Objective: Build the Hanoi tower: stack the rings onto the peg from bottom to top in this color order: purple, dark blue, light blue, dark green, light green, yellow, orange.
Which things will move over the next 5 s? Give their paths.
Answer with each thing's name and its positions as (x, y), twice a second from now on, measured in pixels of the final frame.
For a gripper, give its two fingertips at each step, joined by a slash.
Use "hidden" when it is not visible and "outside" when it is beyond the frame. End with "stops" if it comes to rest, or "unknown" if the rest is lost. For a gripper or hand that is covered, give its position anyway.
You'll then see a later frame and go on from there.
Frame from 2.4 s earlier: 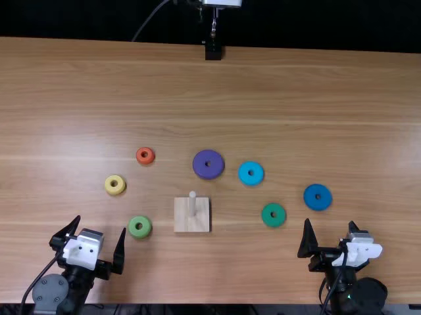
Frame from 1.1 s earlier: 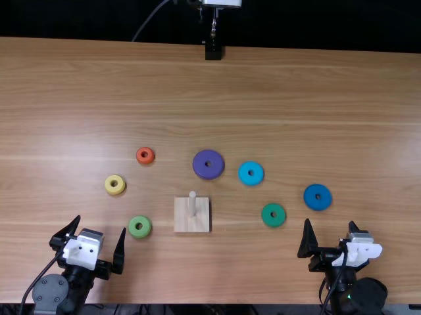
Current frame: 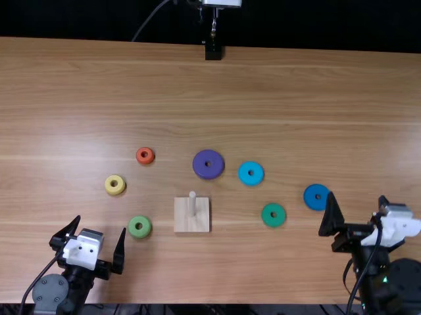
robot's right gripper: (330, 191)/(380, 193) (275, 160)/(323, 141) (231, 133)/(272, 118) (199, 159)/(236, 148) (190, 159)/(225, 149) (186, 168)/(220, 156) (185, 164)/(219, 152) (187, 168)/(221, 157) (195, 177)/(224, 167) (195, 167)/(225, 157) (202, 175)/(233, 159)

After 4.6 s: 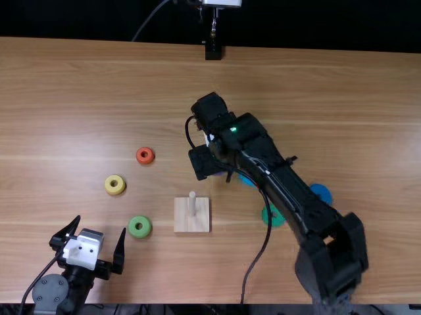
purple ring: (216, 159) (216, 164) hidden (197, 174) (193, 181) (194, 189) (189, 194) (189, 193) (191, 191) (192, 190) (193, 189)
robot's right gripper: (198, 167)/(228, 155) (198, 176)/(229, 158) (189, 182)/(220, 161) (182, 190)/(214, 166) (179, 200)/(209, 175) (182, 205)/(211, 181) (175, 212)/(204, 186) (175, 212)/(204, 186) (176, 211)/(204, 186) (182, 205)/(211, 180) (182, 205)/(211, 181)

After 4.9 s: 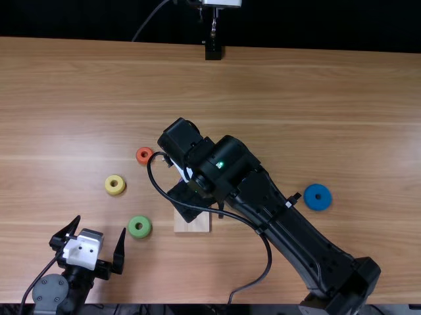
purple ring: (193, 189) (193, 189) (189, 192) (189, 192) (189, 192) (191, 191) (194, 197) (194, 212) stops
robot's right gripper: (182, 205)/(211, 181) (182, 205)/(211, 181) (176, 211)/(205, 186) (175, 211)/(204, 186) (175, 211)/(204, 185) (177, 208)/(207, 183) (181, 204)/(211, 180) (179, 205)/(213, 178) (184, 169)/(223, 145) (252, 165)/(295, 155) (302, 162)/(344, 171)

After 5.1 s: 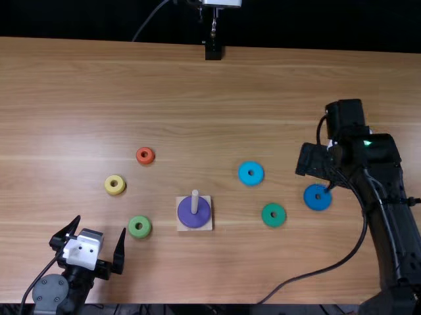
dark blue ring: (318, 197) (318, 197) (318, 197) (318, 197) (318, 197) (318, 197) (318, 197) (309, 194) (295, 189) (280, 185) hidden
robot's right gripper: (304, 164)/(346, 174) (301, 188)/(340, 195) (303, 187)/(342, 193) (297, 193)/(334, 198) (295, 188)/(332, 192) (294, 190)/(330, 195) (294, 191)/(330, 195) (299, 191)/(326, 195) (300, 184)/(327, 185) (268, 179)/(297, 170) (235, 188)/(263, 170)

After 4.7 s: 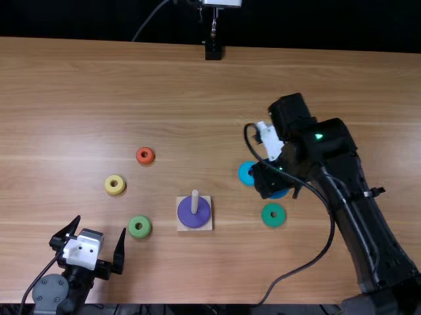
dark blue ring: (276, 183) hidden hidden hidden hidden (195, 204) (194, 208) stops
robot's right gripper: (255, 186)/(283, 173) (224, 192)/(250, 172) (206, 192)/(231, 170) (188, 194)/(212, 171) (180, 200)/(203, 176) (179, 201)/(203, 176) (165, 190)/(195, 161) (185, 161)/(226, 148) (227, 160)/(267, 152) (234, 171)/(271, 162) (234, 179)/(270, 170)

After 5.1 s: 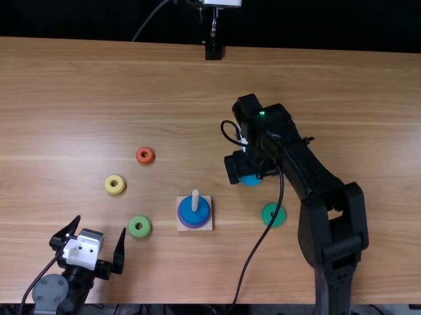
light blue ring: (251, 173) (251, 173) (250, 174) (250, 173) (248, 165) hidden hidden hidden hidden hidden hidden
robot's right gripper: (234, 180)/(269, 171) (232, 181)/(267, 173) (231, 176)/(264, 168) (236, 175)/(260, 169) (234, 158)/(259, 150) (210, 173)/(235, 158) (190, 187)/(214, 167) (182, 197)/(205, 175) (181, 197)/(205, 175) (180, 198)/(203, 176) (179, 202)/(206, 177)

